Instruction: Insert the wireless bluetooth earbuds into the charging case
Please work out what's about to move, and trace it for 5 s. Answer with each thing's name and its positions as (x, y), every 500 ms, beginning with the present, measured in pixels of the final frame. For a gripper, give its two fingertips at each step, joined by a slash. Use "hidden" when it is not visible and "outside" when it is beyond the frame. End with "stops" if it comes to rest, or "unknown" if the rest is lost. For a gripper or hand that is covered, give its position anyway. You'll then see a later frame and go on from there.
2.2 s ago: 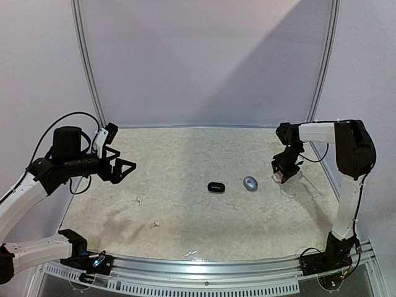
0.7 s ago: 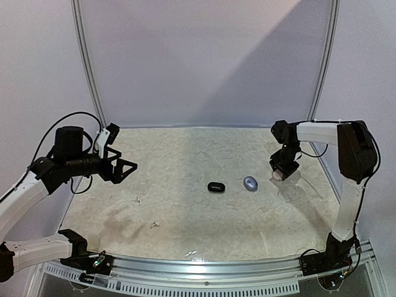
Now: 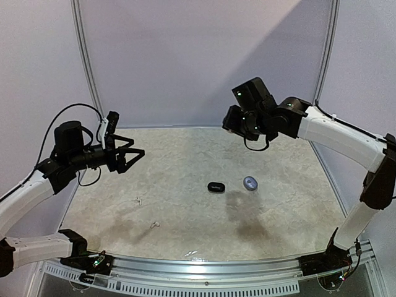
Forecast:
pink charging case: hidden hidden hidden hidden hidden (164, 121) (164, 127) (163, 138) (163, 148) (163, 151) (162, 152)
robot's left gripper: (134, 142)/(144, 153) (170, 127)/(177, 142) (178, 116)/(181, 122) (179, 117)/(181, 120) (169, 124)/(171, 127) (159, 124)/(161, 127) (158, 127)/(160, 130) (158, 138)/(158, 142) (158, 147)/(156, 152) (158, 151)/(156, 156) (158, 151)/(156, 156)
robot's right gripper: (226, 122)/(239, 128) (182, 107)/(197, 113) (174, 112)/(191, 115) (171, 112)/(188, 114) (181, 117)/(210, 122) (252, 139)/(276, 150) (250, 154)/(274, 164) (202, 133)/(223, 132) (162, 132)/(174, 114) (160, 150)/(166, 138) (162, 154)/(166, 144)

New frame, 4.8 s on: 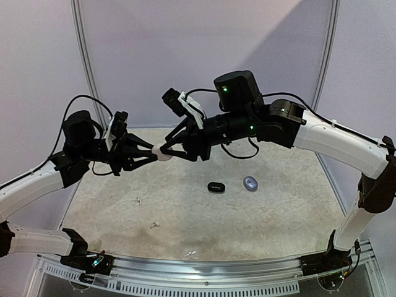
pink charging case: (163, 152) (161, 152) (156, 141) (155, 137) (155, 135) (157, 140) (155, 143) (136, 142) (119, 142) (118, 148) (120, 151)
robot's left gripper: (158, 151)/(156, 156) (157, 152)/(156, 157) (159, 145)/(157, 156) (160, 139)/(158, 147) (159, 138)/(158, 143) (161, 144)/(161, 150) (161, 146)/(161, 152) (146, 139)/(147, 142) (121, 147)/(123, 148) (121, 155)/(124, 156) (122, 155)/(124, 156)
robot's right gripper: (161, 151)/(166, 141) (162, 153)/(163, 149) (156, 142)/(158, 138) (155, 136)/(157, 131) (155, 136)/(157, 131) (156, 136)/(166, 125) (161, 128)/(173, 119) (177, 122)/(192, 118) (147, 196)/(163, 187) (148, 214)/(158, 205) (153, 224)/(160, 213)

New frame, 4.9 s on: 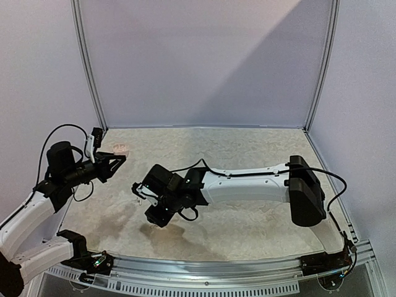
pink charging case: (120, 152) (120, 150) (121, 150) (124, 151) (140, 156) (153, 159) hidden hidden hidden hidden hidden
white earbud: hidden hidden hidden hidden (175, 173) (177, 158) hidden hidden hidden hidden hidden
robot's left gripper: (122, 156)/(125, 158) (123, 155)/(125, 157) (123, 155)/(125, 156) (124, 156)/(126, 158) (144, 162)/(145, 167) (154, 162)/(155, 168) (159, 171)/(158, 177) (159, 172)/(158, 178) (160, 172)/(159, 178) (160, 170)/(160, 176) (161, 169)/(160, 174)
robot's right gripper: (150, 220)/(158, 210) (154, 225)/(160, 213) (156, 227)/(159, 219) (162, 223)/(164, 220) (184, 164)/(186, 160) (183, 156)/(186, 152) (171, 162)/(172, 156) (166, 169)/(167, 163) (164, 171)/(164, 165) (164, 176)/(164, 161) (167, 169)/(170, 153)

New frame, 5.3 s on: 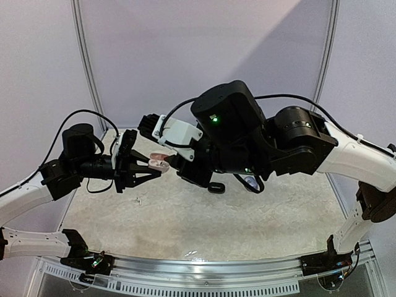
pink charging case: (160, 163) (158, 161) (158, 161) (158, 161) (158, 161) (158, 161) (152, 148) (143, 129) (139, 124) stops
white earbud: (163, 163) (162, 161) (162, 161) (162, 161) (162, 161) (162, 161) (156, 147) (147, 127) (142, 123) stops
robot's left gripper: (161, 167)/(160, 173) (160, 166)/(160, 172) (160, 166)/(160, 172) (160, 166)/(160, 172) (160, 166)/(159, 172) (160, 167)/(159, 173) (158, 159)/(158, 164) (148, 134)/(145, 139) (146, 131)/(143, 136) stops
robot's right gripper: (166, 160)/(172, 146) (162, 165)/(169, 153) (163, 166)/(168, 158) (164, 167)/(169, 158) (166, 166)/(170, 158) (166, 164)/(168, 161) (165, 163)/(172, 152) (161, 140)/(174, 123) (146, 142)/(154, 132) (144, 134)/(150, 126) (142, 133)/(147, 127)

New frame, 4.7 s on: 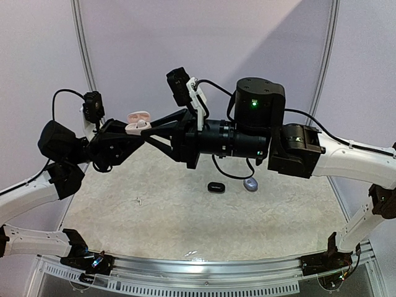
pink charging case: (139, 124) (139, 123) (149, 131) (182, 118) (198, 124) (201, 134) (201, 137) (202, 139) (202, 140) (203, 139) (193, 128)
white earbud: (142, 124) (142, 122) (152, 129) (184, 115) (200, 122) (203, 131) (204, 134) (204, 137) (204, 138) (205, 137) (195, 126)
white earbud: (139, 200) (139, 200) (139, 200) (139, 200) (139, 200) (139, 200) (139, 200) (138, 201) (138, 202) (138, 198) (139, 127)
robot's left gripper: (146, 132)/(143, 138) (147, 131)/(143, 136) (156, 135)/(148, 155) (147, 155)/(153, 167) (127, 179)/(136, 183) (131, 196)/(140, 197) (134, 198)/(141, 198) (137, 199)/(142, 200) (138, 200)/(140, 200) (138, 197)/(140, 197) (130, 96)/(132, 97)
robot's right gripper: (143, 134)/(148, 128) (142, 133)/(146, 127) (153, 137)/(158, 133) (188, 116)/(193, 113) (201, 134)/(206, 131) (202, 138)/(207, 136) (203, 142)/(207, 139) (203, 145)/(207, 142) (203, 146)/(208, 143) (205, 145)/(209, 142) (194, 138)/(198, 134)

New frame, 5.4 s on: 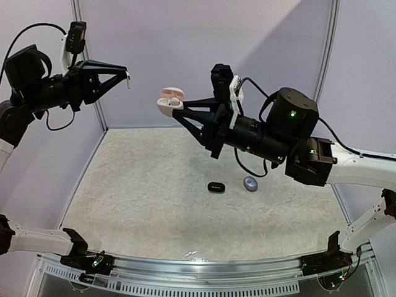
pink charging case: (171, 102) (159, 97) (160, 97) (160, 96) (160, 96) (162, 97) (163, 98) (165, 95) (141, 106) (145, 123) (173, 116)
white earbud: (174, 101) (163, 97) (163, 97) (164, 96) (164, 96) (165, 97) (166, 98) (170, 95) (146, 106) hidden hidden
white earbud: (128, 79) (133, 80) (152, 87) (154, 88) (153, 88) (156, 92) (158, 96) (159, 93) (134, 106) hidden hidden
robot's left gripper: (126, 70)/(125, 72) (131, 70)/(129, 73) (154, 78)/(154, 81) (150, 81)/(149, 84) (150, 78)/(150, 82) (154, 85)/(154, 88) (155, 89)/(155, 94) (134, 74)/(135, 88) (159, 89)/(160, 98) (149, 99)/(149, 108) (125, 68)/(140, 90)
robot's right gripper: (174, 113)/(179, 106) (163, 108)/(168, 101) (164, 107)/(168, 100) (164, 107)/(168, 100) (164, 107)/(168, 100) (164, 109)/(168, 103) (165, 109)/(170, 103) (173, 104)/(178, 98) (146, 118)/(149, 110) (146, 132)/(150, 125) (195, 124)/(199, 123)

